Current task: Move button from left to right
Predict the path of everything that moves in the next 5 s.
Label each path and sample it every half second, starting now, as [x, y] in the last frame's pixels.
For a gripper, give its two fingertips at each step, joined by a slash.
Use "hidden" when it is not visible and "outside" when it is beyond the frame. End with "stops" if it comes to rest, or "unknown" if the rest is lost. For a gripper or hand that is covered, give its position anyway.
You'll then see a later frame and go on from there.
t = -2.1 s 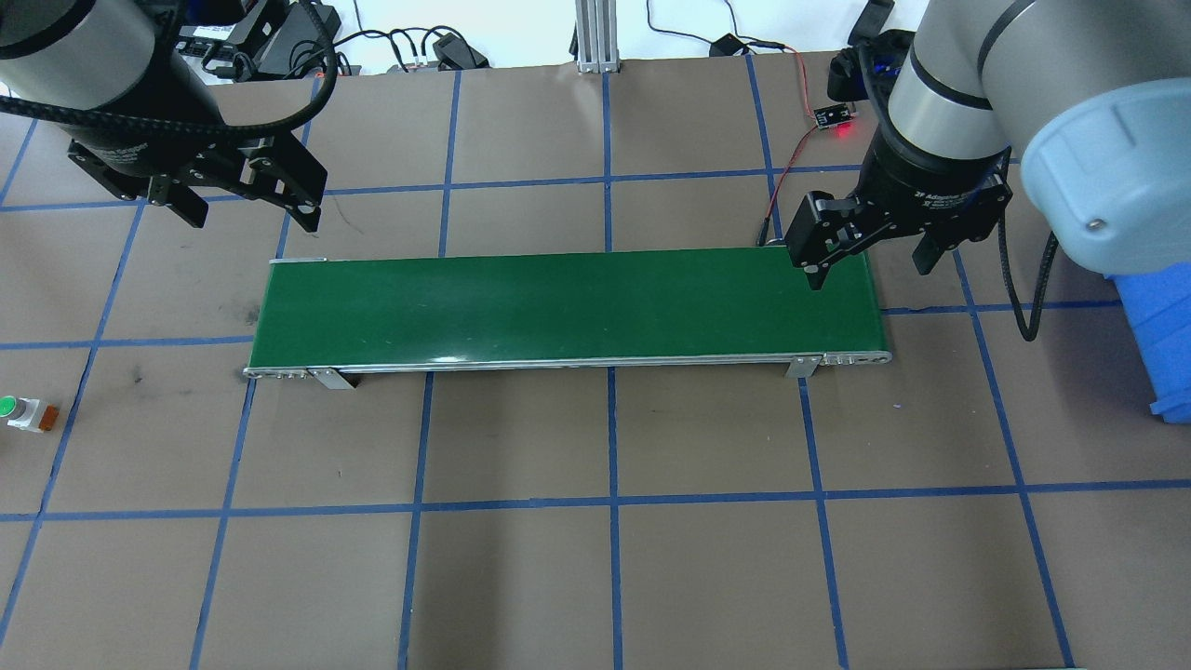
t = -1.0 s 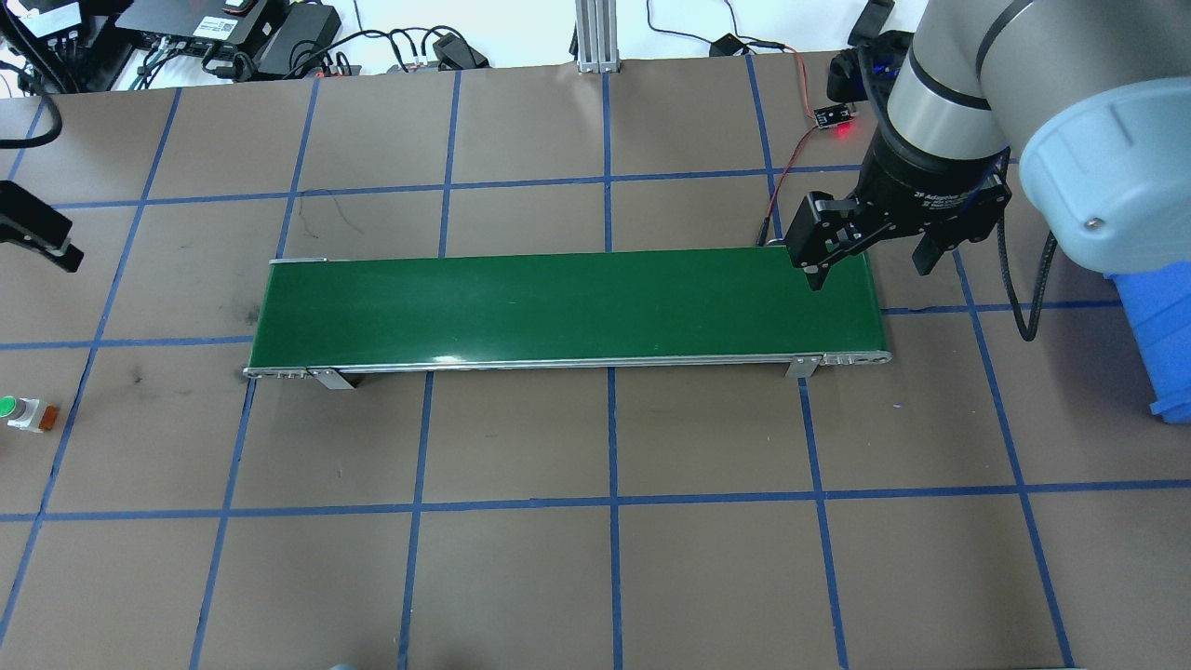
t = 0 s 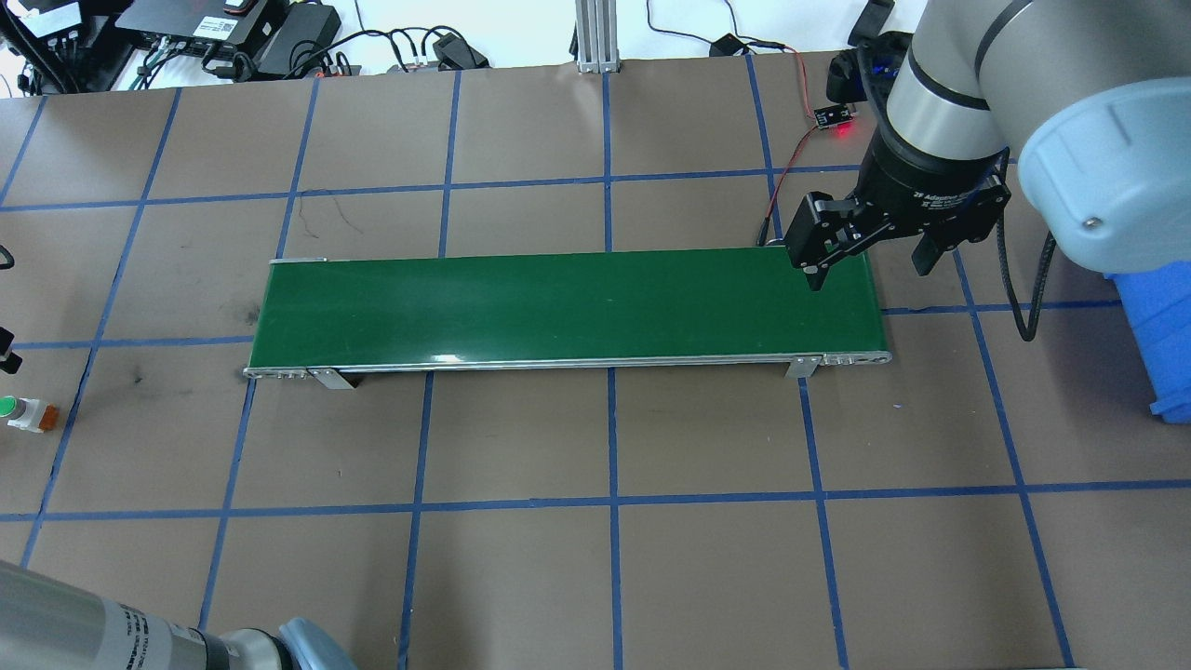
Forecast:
green push button with white and orange base: [26, 413] [26, 413] [26, 413] [26, 413] [26, 413] [25, 412] [37, 385] [68, 318] [144, 287] [219, 283] [246, 288]
robot's left gripper: outside/[2, 362] outside/[37, 390] outside/[36, 419] outside/[42, 427] outside/[44, 430] [20, 430]/[20, 430] outside [9, 357]/[9, 357] [142, 298]/[142, 298] [219, 298]/[219, 298] [247, 304]/[247, 304]

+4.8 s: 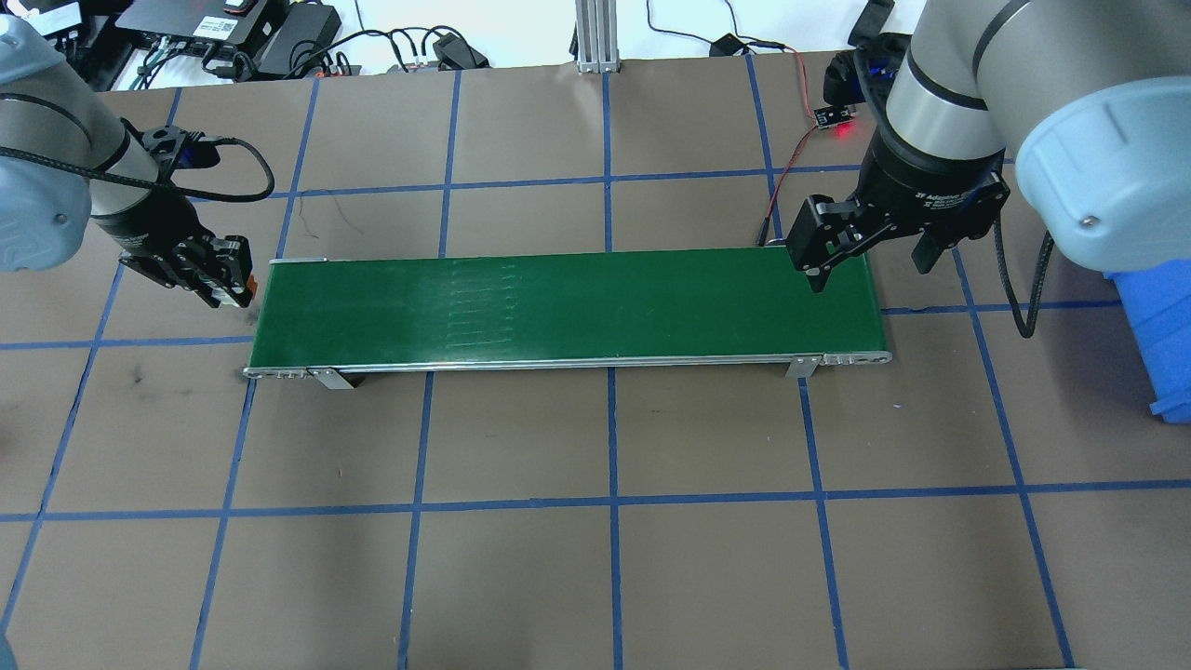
green push button with white and orange base: [233, 287] [259, 290] [275, 299] [282, 305] [308, 302] [358, 300] [402, 300] [433, 299] [478, 297] [533, 295] [577, 294]
robot's left gripper: [234, 301]/[234, 301] [262, 302]/[262, 302] [271, 311]/[278, 311] [239, 309]/[306, 307] [252, 298]/[325, 294] [258, 279]/[345, 275] stops
robot's right gripper: [816, 284]/[916, 267] [816, 284]/[916, 268] [816, 284]/[916, 268] [816, 284]/[916, 267] [816, 284]/[916, 267] [811, 282]/[910, 266] [806, 278]/[904, 263] [774, 244]/[861, 232] [747, 257]/[822, 248] [755, 262]/[822, 266] [755, 254]/[823, 266]

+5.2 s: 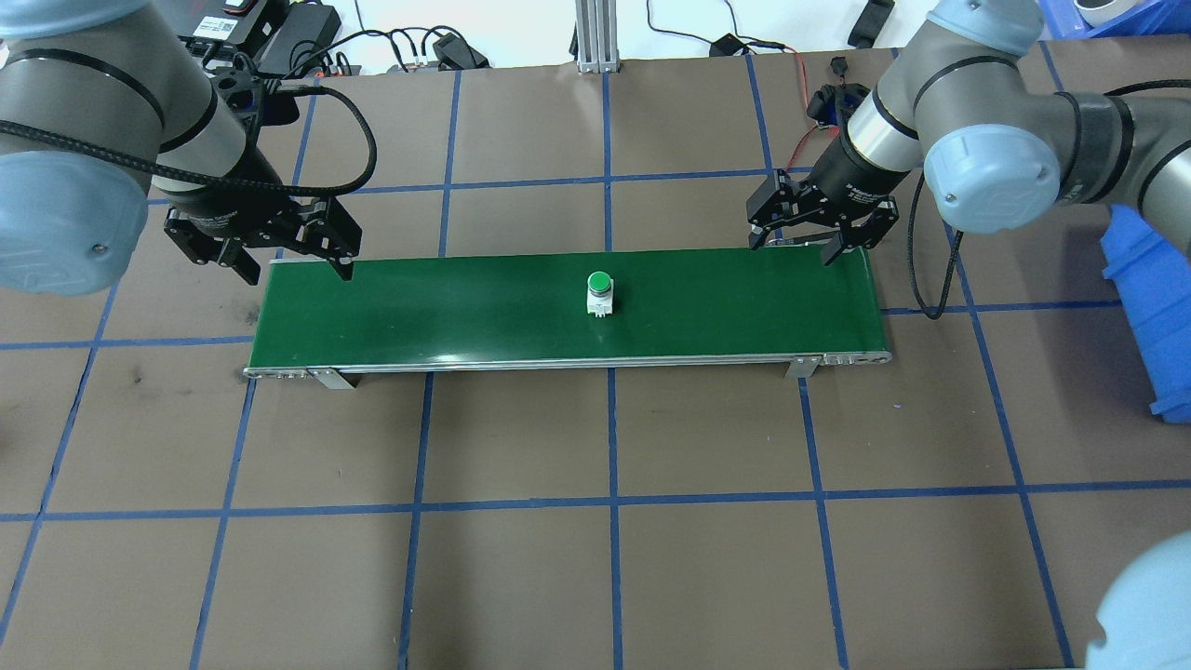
green push button with white and orange base: [599, 294] [647, 291] [689, 290] [727, 289] [779, 287] [813, 265] [975, 218] [1081, 218] hidden hidden hidden
robot's right gripper: [755, 248]/[823, 262] [735, 235]/[804, 254] [694, 231]/[762, 250] [702, 258]/[766, 271] [764, 300]/[768, 300] [807, 278]/[807, 278] [949, 226]/[949, 226] outside outside outside outside

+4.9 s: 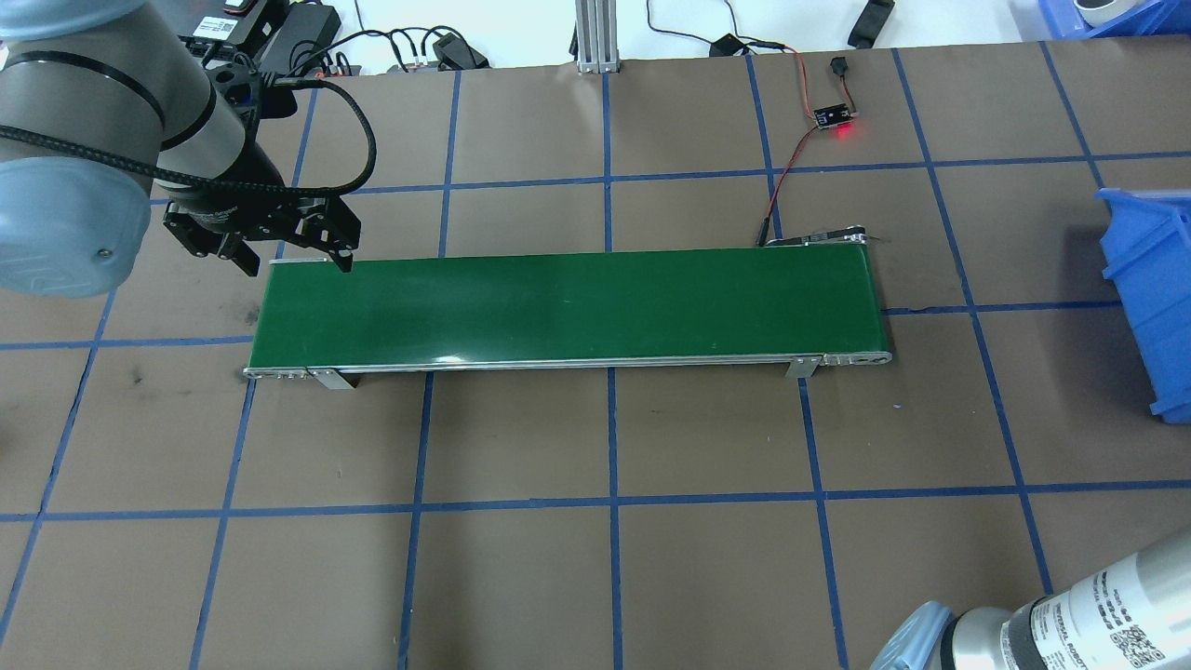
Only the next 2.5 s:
robot's right gripper: outside outside outside [1052, 219]/[1125, 176] [888, 214]/[978, 178] [813, 225]/[907, 195]

